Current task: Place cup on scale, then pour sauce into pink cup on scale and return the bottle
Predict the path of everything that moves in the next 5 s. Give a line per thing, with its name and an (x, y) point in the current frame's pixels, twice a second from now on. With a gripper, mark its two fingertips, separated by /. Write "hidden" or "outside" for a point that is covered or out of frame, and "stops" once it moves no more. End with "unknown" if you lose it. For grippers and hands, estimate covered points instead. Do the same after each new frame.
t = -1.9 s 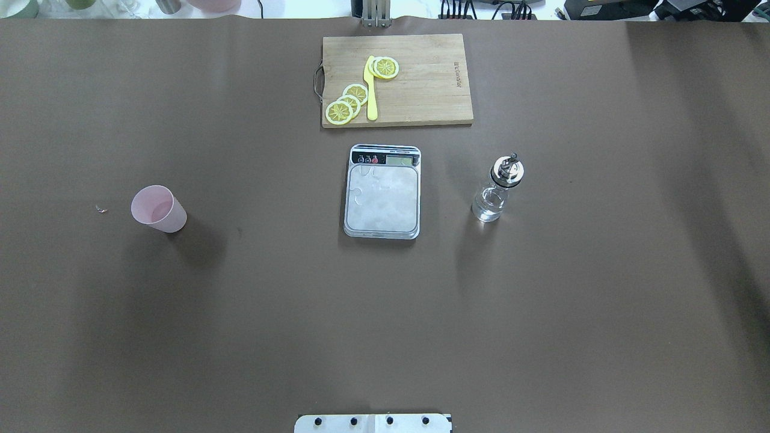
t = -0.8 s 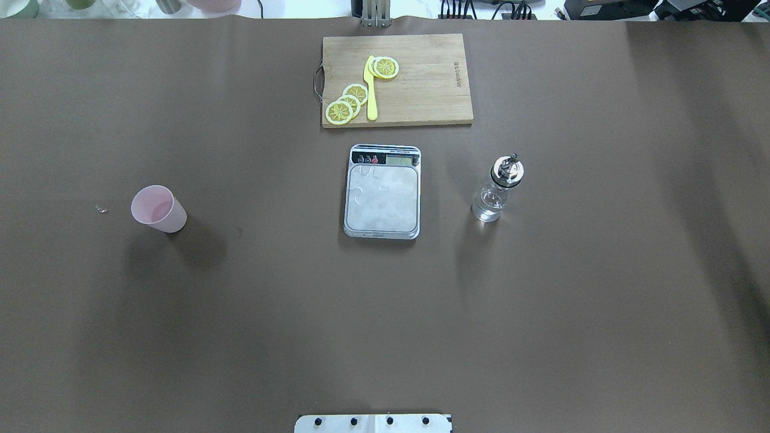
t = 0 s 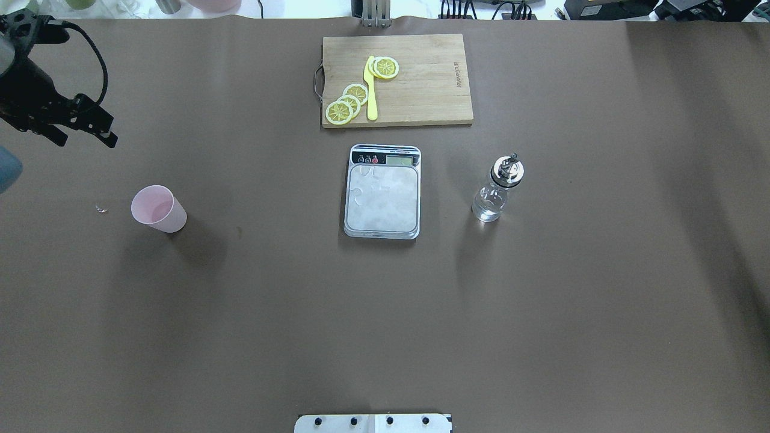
pink plastic cup: (159, 209) (159, 209) (159, 209) (159, 209) (159, 209) (159, 209) (175, 199) (197, 185) (233, 176) (316, 187) (361, 188)
robot's left gripper: (65, 141)/(112, 143) (74, 160)/(120, 165) (92, 179)/(135, 183) (104, 192)/(145, 196) (117, 201)/(151, 205) (129, 206)/(151, 209) (142, 207)/(143, 207) (157, 198)/(158, 198) (211, 176)/(212, 176) (295, 192)/(296, 192) (352, 192)/(353, 192)

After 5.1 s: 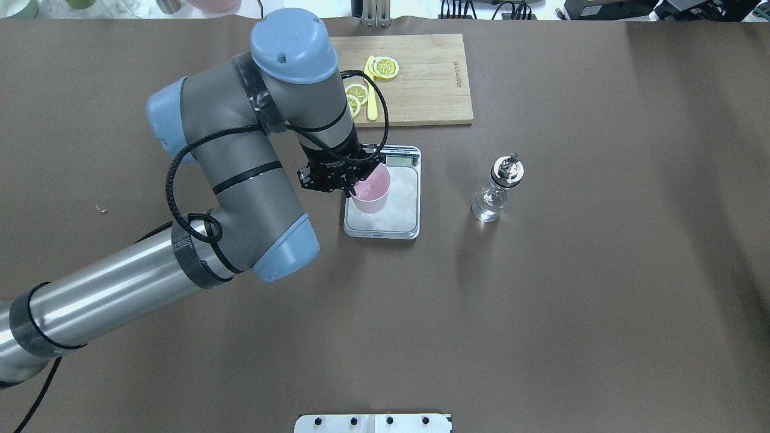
pink plastic cup: (371, 188) (384, 188) (390, 189) stops
robot's left gripper: (360, 191)/(361, 190) (369, 188)/(370, 188) (371, 194)/(373, 194) (366, 192)/(382, 187) (327, 189)/(374, 177) (238, 151)/(292, 148) (129, 102)/(182, 107) (72, 83)/(125, 92) (24, 82)/(75, 98) (16, 87)/(65, 105) (10, 85)/(60, 103)
robot's right gripper: outside outside outside outside outside outside (765, 137)/outside (680, 157)/(715, 140) (644, 166)/(676, 141) (601, 170)/(637, 141) (555, 209)/(589, 177)

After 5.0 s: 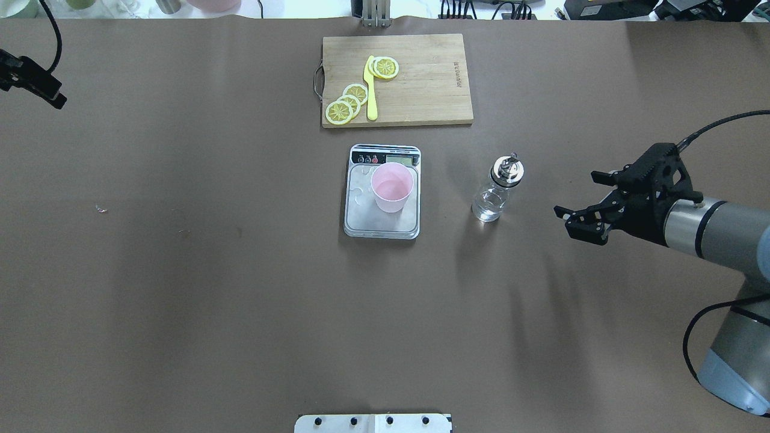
robot's right gripper: (556, 208)/(590, 177) (525, 240)/(559, 208) (502, 244)/(537, 211) (499, 239)/(535, 208) (497, 230)/(535, 205) (498, 224)/(536, 201) (489, 218)/(526, 196) (481, 216)/(518, 193) (481, 208)/(518, 186) (481, 204)/(519, 184) (474, 203)/(511, 182)

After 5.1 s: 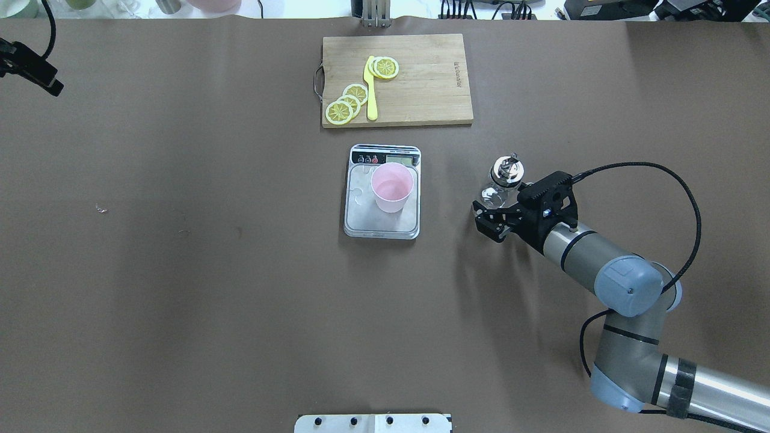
glass sauce bottle with metal spout: (496, 190) (496, 190) (496, 190) (495, 189) (495, 188) (496, 187) (498, 183) (496, 176) (500, 167) (512, 162) (506, 163)
robot's left gripper: (6, 71)/(57, 90) (6, 71)/(57, 90) (6, 72)/(57, 90) (6, 72)/(57, 90) (6, 72)/(56, 90) (6, 72)/(56, 91) (6, 73)/(56, 91) (6, 74)/(56, 92) (4, 75)/(54, 93) outside/(15, 90) outside
robot's right gripper: (474, 203)/(511, 182) (472, 202)/(508, 183) (468, 200)/(504, 180) (468, 196)/(503, 176) (469, 193)/(498, 176) (471, 190)/(496, 176) (473, 186)/(499, 172) (467, 178)/(494, 164) (480, 175)/(510, 157) (503, 175)/(534, 152) (500, 174)/(528, 148)

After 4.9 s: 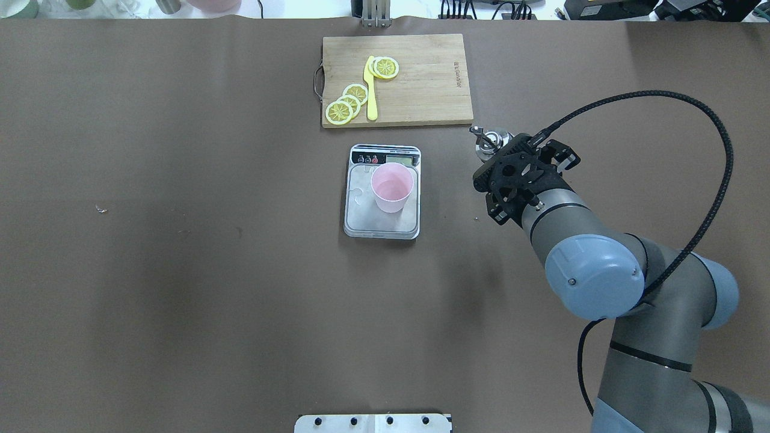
glass sauce bottle with metal spout: (508, 162) (503, 162) (501, 160) (496, 155) (488, 148) (480, 144) (471, 145) (467, 154) (469, 157) (472, 158) (475, 154)
robot's right gripper: (500, 175)/(529, 149) (495, 175)/(521, 146) (494, 169)/(516, 141) (484, 159)/(504, 131) (485, 153)/(502, 124) (481, 151)/(494, 121) (474, 154)/(486, 125) (473, 162)/(483, 133) (477, 163)/(486, 134) (481, 162)/(488, 133) (483, 159)/(488, 130)

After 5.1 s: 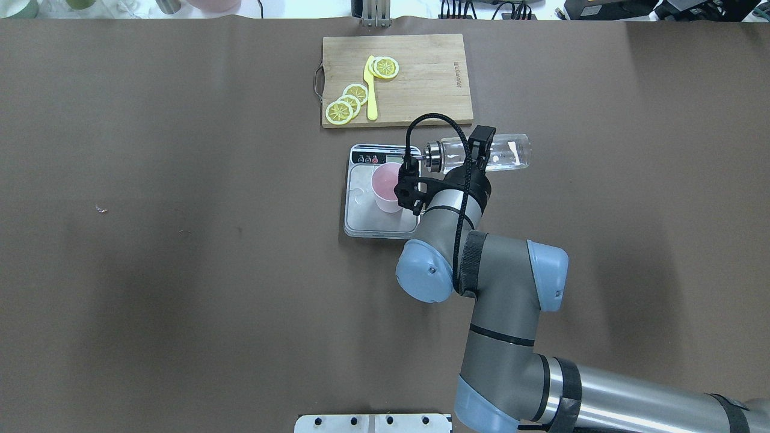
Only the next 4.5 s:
glass sauce bottle with metal spout: (475, 153) (475, 150) (474, 148) (474, 145) (476, 142) (476, 139) (471, 139) (460, 147) (451, 158) (482, 154)
robot's right gripper: (483, 159)/(489, 130) (485, 157)/(489, 128) (482, 152)/(486, 122) (483, 150)/(486, 121) (485, 146)/(485, 116) (485, 143)/(485, 113) (479, 143)/(482, 113) (462, 157)/(473, 128) (447, 169)/(467, 142) (484, 169)/(510, 143)

